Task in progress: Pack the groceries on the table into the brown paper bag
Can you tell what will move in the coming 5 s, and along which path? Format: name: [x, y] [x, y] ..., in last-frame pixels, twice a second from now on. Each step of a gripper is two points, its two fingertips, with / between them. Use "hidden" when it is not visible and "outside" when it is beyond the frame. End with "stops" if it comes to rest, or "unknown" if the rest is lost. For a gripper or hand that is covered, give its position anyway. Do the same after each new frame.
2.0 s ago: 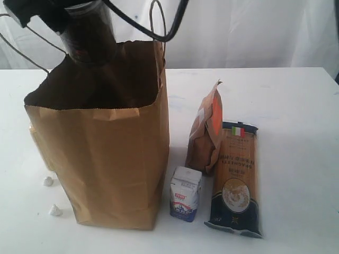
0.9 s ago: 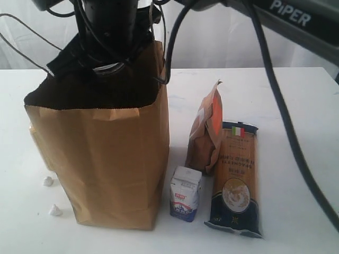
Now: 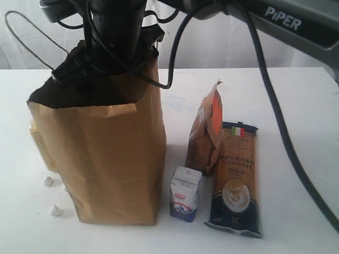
brown paper bag: [106, 132] [99, 130] [102, 137] [118, 151] [125, 154] [126, 153] [127, 151] stops
white and blue milk carton: [185, 194] [185, 194] [190, 196] [198, 198] [199, 198] [199, 198] [199, 198] [199, 198] [199, 198] hidden [199, 198]
robot's right gripper: [87, 96]/[130, 74] [80, 75]/[127, 53] [33, 60]/[95, 31] [67, 103]/[119, 70] [72, 123]/[123, 92] [45, 114]/[104, 89] [23, 80]/[89, 59] [18, 106]/[88, 78] outside/[22, 90] outside/[73, 143] outside/[252, 187]

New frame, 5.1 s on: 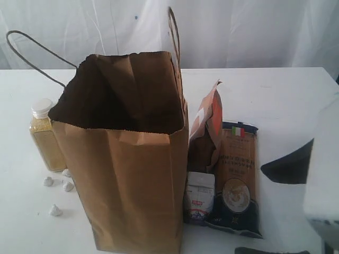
white and blue milk carton: [199, 198] [199, 198] [199, 198] [199, 198] [199, 198] [201, 198] [214, 197] [226, 207] [188, 218] [103, 145] [89, 67]
robot's right gripper: outside/[261, 179] [234, 220]/[272, 169] [220, 207]/[247, 161] [212, 199]/[227, 155] [195, 211]/[204, 167] [196, 206]/[202, 177] [197, 195]/[209, 168] [237, 213]/[250, 176] [213, 230]/[224, 177] [95, 181]/[122, 124] [81, 64]/[111, 31]

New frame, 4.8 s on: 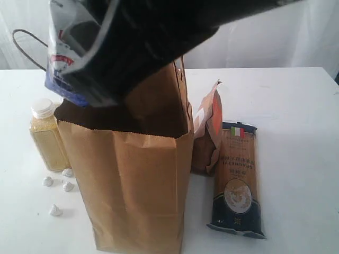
white and blue milk carton: [76, 49] [110, 95] [130, 111] [151, 126] [157, 135] [156, 139] [156, 139] hidden [156, 139] stops
robot's right gripper: [74, 46]/[110, 8] [89, 92]/[118, 64] [91, 115]/[123, 85] [85, 117]/[123, 83] [85, 120]/[123, 87] [54, 80]/[109, 41] outside/[64, 10] [238, 100]/[283, 64] outside [252, 34]/[315, 19] [182, 137]/[225, 91]

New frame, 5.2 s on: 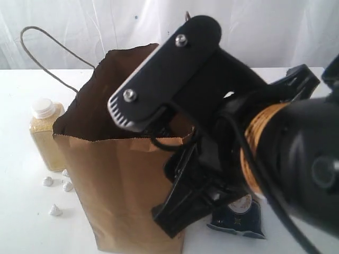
brown pouch with orange label: hidden [206, 131] [206, 131] [206, 131] [206, 131] [206, 131] [210, 126] [260, 70] [290, 70] [276, 90] [298, 106]
robot's right gripper: [182, 162]/[223, 122] [240, 128]/[291, 109] [242, 119]/[291, 112] [229, 105]/[267, 108] [207, 91]/[240, 94] [194, 106]/[224, 107] [209, 113]/[215, 113] [259, 53]/[267, 52] [332, 45]/outside [297, 74]/[303, 71] [329, 89]/[336, 83]

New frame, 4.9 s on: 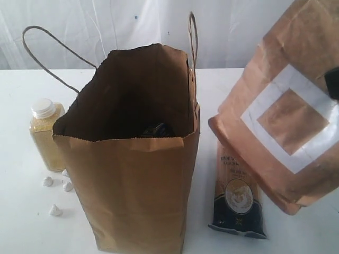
brown pouch with orange label: [294, 101] [318, 135] [294, 129] [224, 101] [155, 74] [120, 58] [155, 64] [161, 84] [159, 98] [158, 108] [157, 118]
robot's right gripper: [325, 84]/[332, 78] outside [315, 117]/[321, 111] [258, 169]/[262, 161] [149, 150]/[156, 138] outside [137, 30]/[146, 27] [150, 78]/[157, 76] [149, 88]/[155, 85] [127, 104]/[171, 84] [118, 88]/[168, 67]

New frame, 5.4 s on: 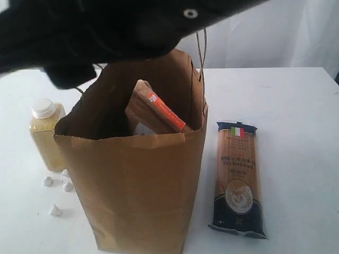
robot's right gripper: [33, 58]/[104, 29] outside/[65, 106] outside outside [295, 220]/[312, 216] [268, 233]/[284, 226] [271, 183]/[288, 183] [251, 166]/[284, 171] [239, 147]/[271, 151] [306, 121]/[306, 121] outside

